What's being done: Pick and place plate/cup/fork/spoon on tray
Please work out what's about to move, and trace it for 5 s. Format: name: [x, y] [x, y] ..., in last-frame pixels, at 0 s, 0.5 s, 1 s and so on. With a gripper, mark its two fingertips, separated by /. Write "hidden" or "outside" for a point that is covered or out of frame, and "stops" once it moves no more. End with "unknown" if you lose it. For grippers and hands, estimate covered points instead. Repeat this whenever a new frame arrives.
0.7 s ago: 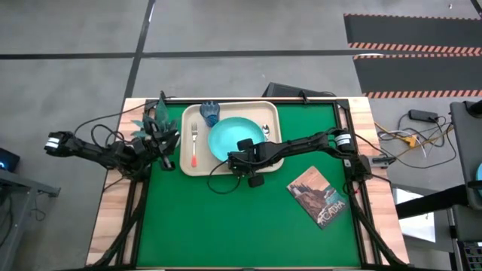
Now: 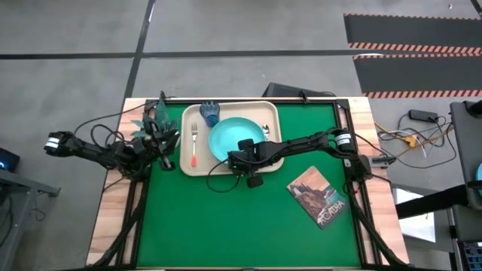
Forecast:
robot's left gripper: [179, 131]/[181, 134] [179, 131]/[180, 134] [180, 131]/[181, 134] [185, 133]/[187, 136] [203, 164]/[203, 167] [197, 168]/[197, 171] [190, 164]/[189, 167] [188, 162]/[187, 166] [189, 163]/[189, 167] [191, 165]/[191, 168] [193, 167]/[193, 170]
robot's right gripper: [242, 163]/[242, 163] [241, 164]/[241, 164] [243, 166]/[243, 161] [249, 164]/[249, 161] [271, 155]/[271, 153] [292, 151]/[292, 150] [301, 153]/[301, 152] [307, 152]/[307, 151] [314, 155]/[314, 153] [313, 158]/[312, 157] [311, 159]/[311, 158]

